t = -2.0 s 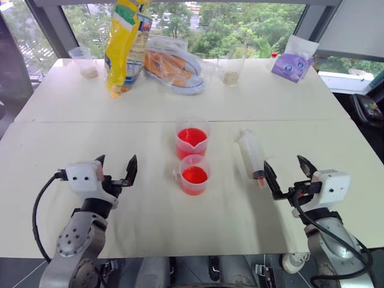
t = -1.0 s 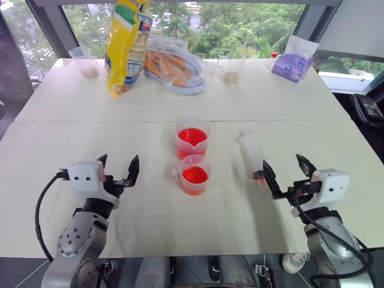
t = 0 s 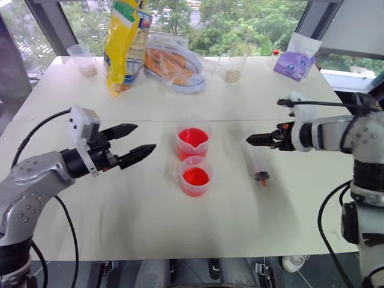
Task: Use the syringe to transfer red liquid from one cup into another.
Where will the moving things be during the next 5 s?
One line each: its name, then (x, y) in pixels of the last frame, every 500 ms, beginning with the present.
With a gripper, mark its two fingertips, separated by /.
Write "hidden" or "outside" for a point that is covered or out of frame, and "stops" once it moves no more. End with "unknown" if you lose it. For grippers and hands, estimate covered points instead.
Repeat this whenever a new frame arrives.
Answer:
clear plastic syringe: (252, 156) (253, 156) (243, 121) (226, 74) (204, 89) (193, 105) (190, 117) (189, 122) (189, 120) (189, 117) (189, 114)
left gripper: (137, 126)/(156, 145) (137, 124)/(157, 143) (136, 114)/(157, 134) (138, 104)/(158, 124) (138, 96)/(158, 116) (147, 85)/(167, 106) (168, 80)/(187, 98) (179, 87)/(191, 99) (182, 91)/(185, 93) (182, 85)/(186, 89) (178, 77)/(186, 83)
right gripper: (246, 140)/(253, 136) (241, 157)/(247, 152) (230, 121)/(239, 115) (212, 73)/(227, 64) (191, 88)/(207, 80) (180, 105)/(195, 96) (177, 119)/(192, 107) (177, 124)/(191, 113) stops

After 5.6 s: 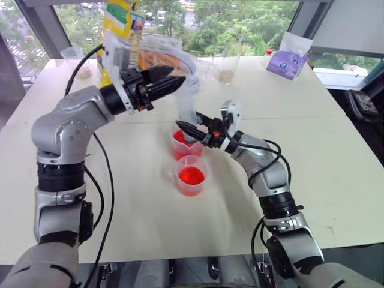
clear plastic syringe: (188, 111) (188, 101) (192, 108) (197, 122) (195, 126) (191, 131) (191, 130) (191, 129) (193, 125) (195, 120) (220, 117)
left gripper: (174, 68)/(186, 77) (151, 81)/(166, 98) (163, 81)/(174, 101) (178, 80)/(185, 104) (184, 85)/(188, 101) (185, 89)/(189, 95) (185, 93)/(188, 100) (184, 96)/(188, 104) (180, 95)/(185, 112) (162, 94)/(168, 117) (161, 105)/(168, 130)
right gripper: (175, 121)/(190, 110) (175, 108)/(190, 97) (178, 115)/(194, 103) (184, 132)/(200, 119) (181, 137)/(197, 123) (176, 144)/(193, 128) (176, 142)/(192, 126) (176, 139)/(192, 124) (179, 132)/(196, 119) (180, 126)/(198, 113) (206, 118)/(221, 110)

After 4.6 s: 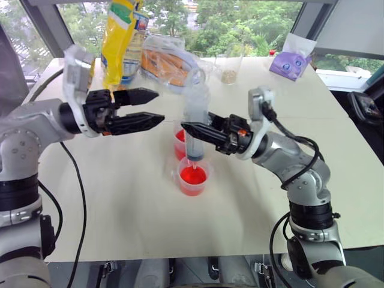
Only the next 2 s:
clear plastic syringe: (196, 119) (227, 119) (257, 137) (254, 149) (253, 155)
left gripper: (159, 94)/(165, 118) (161, 108)/(168, 133) (162, 121)/(170, 148) (159, 128)/(168, 155) (152, 133)/(162, 159)
right gripper: (181, 124)/(199, 112) (213, 119)/(227, 112) (244, 134)/(254, 129) (245, 142)/(259, 137) (250, 142)/(268, 132)

